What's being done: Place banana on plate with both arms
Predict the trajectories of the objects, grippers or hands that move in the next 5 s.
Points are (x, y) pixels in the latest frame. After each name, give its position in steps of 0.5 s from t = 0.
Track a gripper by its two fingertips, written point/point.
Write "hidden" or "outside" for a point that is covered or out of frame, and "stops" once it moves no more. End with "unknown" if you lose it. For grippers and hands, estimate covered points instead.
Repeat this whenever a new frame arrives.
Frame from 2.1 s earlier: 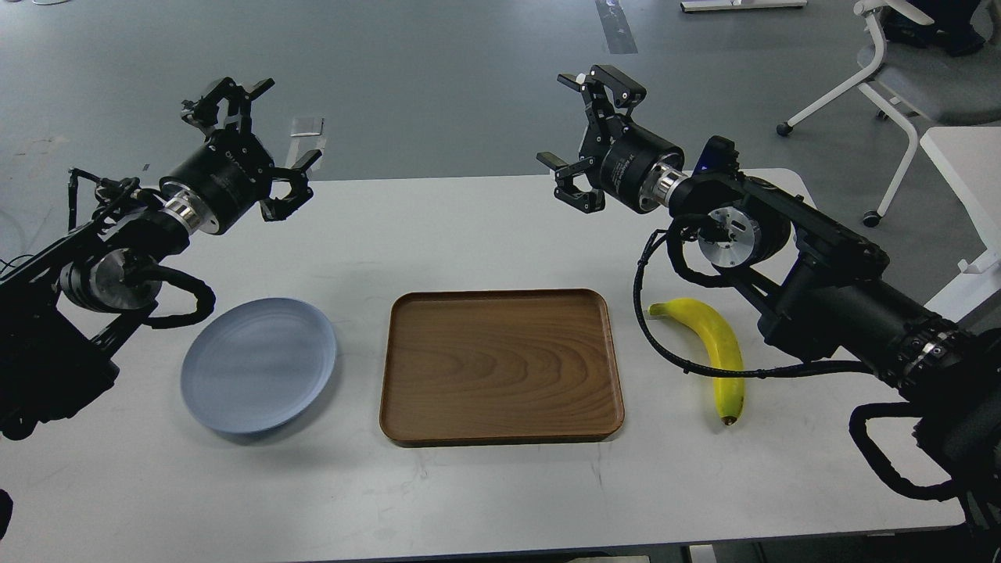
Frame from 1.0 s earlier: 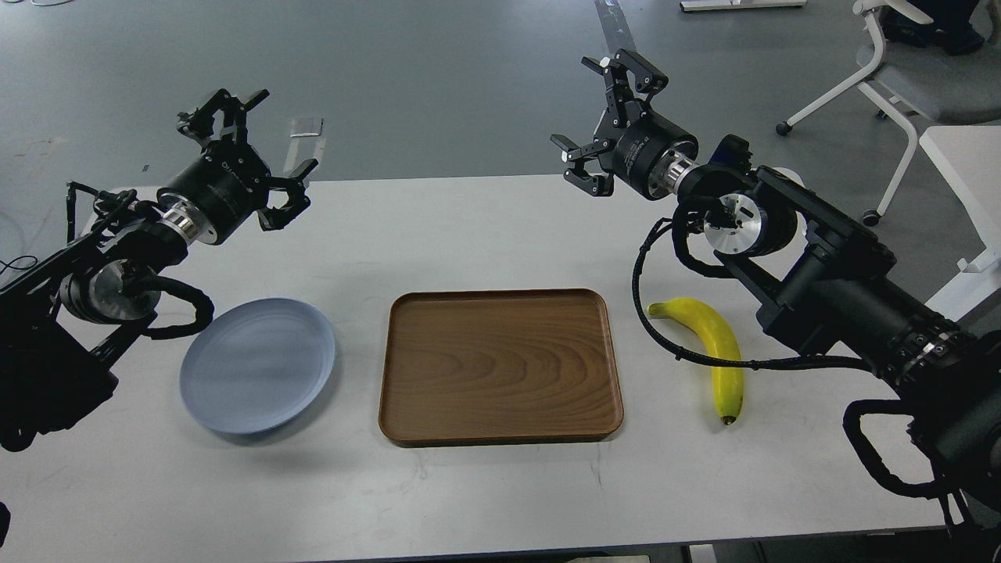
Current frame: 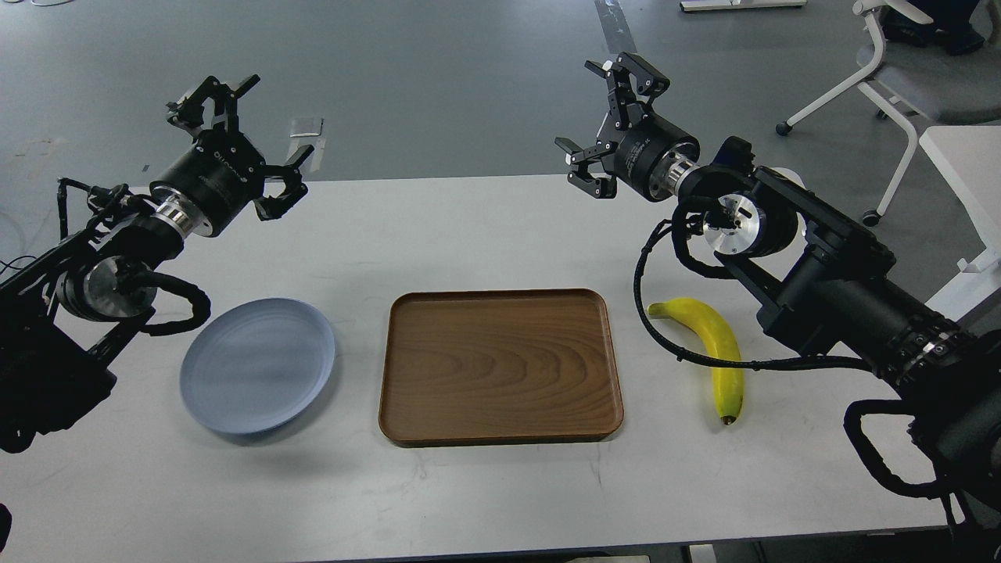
light blue plate: (258, 366) (258, 366) (258, 366) (258, 366) (258, 366) (258, 366) (252, 366) (257, 343) (291, 253) (505, 298) (530, 329)
robot's left gripper: (248, 75)/(301, 138) (250, 66)/(280, 133) (240, 136)/(197, 155) (239, 255)/(187, 253) (210, 330)/(158, 330) (198, 347)/(173, 348) (193, 353)/(193, 353) (206, 336)/(206, 336) (253, 199)/(253, 199) (470, 245)/(470, 245) (494, 274)/(494, 274)
robot's right gripper: (593, 63)/(563, 132) (597, 62)/(566, 132) (613, 64)/(582, 133) (634, 67)/(602, 135) (642, 74)/(610, 141) (646, 78)/(614, 144) (651, 81)/(619, 147) (659, 83)/(628, 148) (679, 59)/(646, 126) (698, 38)/(662, 106) (719, 41)/(682, 109)

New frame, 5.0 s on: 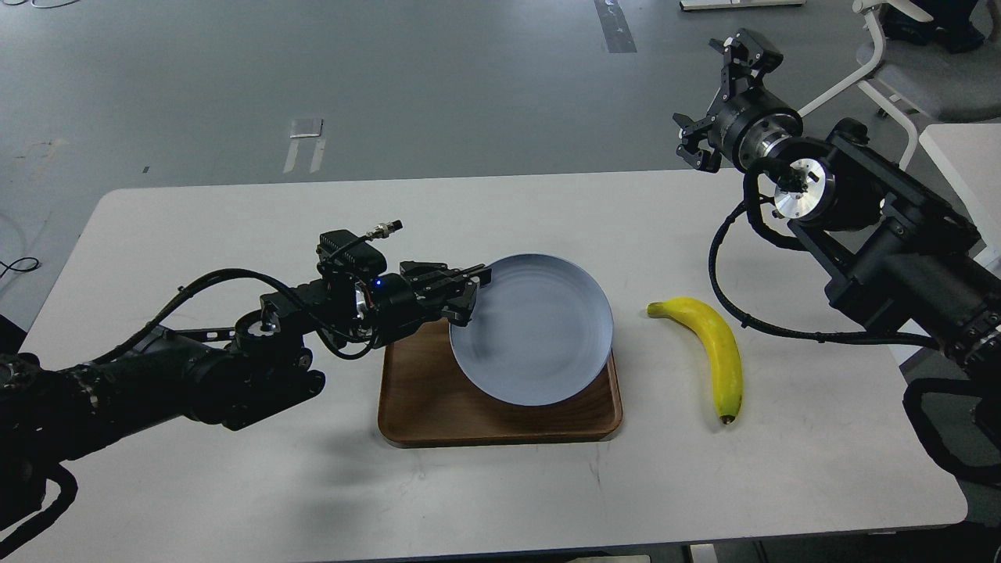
light blue plate: (530, 330) (502, 361) (493, 368) stops
yellow banana: (712, 349) (712, 349) (712, 349) (712, 349) (712, 349) (712, 349) (712, 349) (710, 350) (697, 339) (650, 254) (588, 285)
robot's left gripper: (493, 274)/(493, 274) (469, 306)/(469, 306) (472, 325)/(431, 298) (405, 127)/(369, 150) (243, 21)/(270, 94) (259, 74)/(289, 141) (269, 101)/(296, 166) (255, 107)/(282, 171) (242, 105)/(269, 169) stops
robot's right gripper: (719, 41)/(682, 109) (724, 42)/(687, 109) (727, 46)/(691, 113) (742, 52)/(736, 117) (730, 179)/(776, 186) (774, 179)/(819, 193) (731, 279)/(780, 285) (713, 325)/(742, 326) (704, 347)/(704, 347) (641, 232)/(641, 232) (538, 311)/(538, 311)

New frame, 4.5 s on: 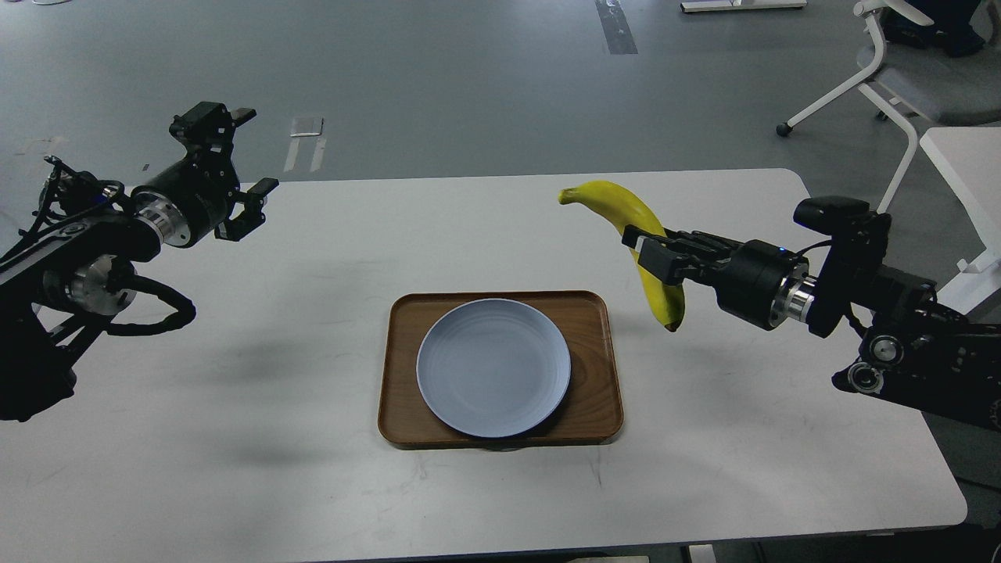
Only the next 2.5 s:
yellow banana: (638, 244) (583, 289) (527, 334) (497, 358) stops
robot's left gripper: (244, 106)/(268, 170) (240, 106)/(264, 170) (225, 107)/(251, 171) (226, 107)/(251, 171) (237, 100)/(265, 165) (274, 121)/(305, 184)
robot's right gripper: (626, 230)/(626, 230) (534, 312)/(534, 312) (491, 340)/(531, 319) (497, 294)/(544, 282) (595, 68)/(600, 132) (608, 60)/(595, 133)

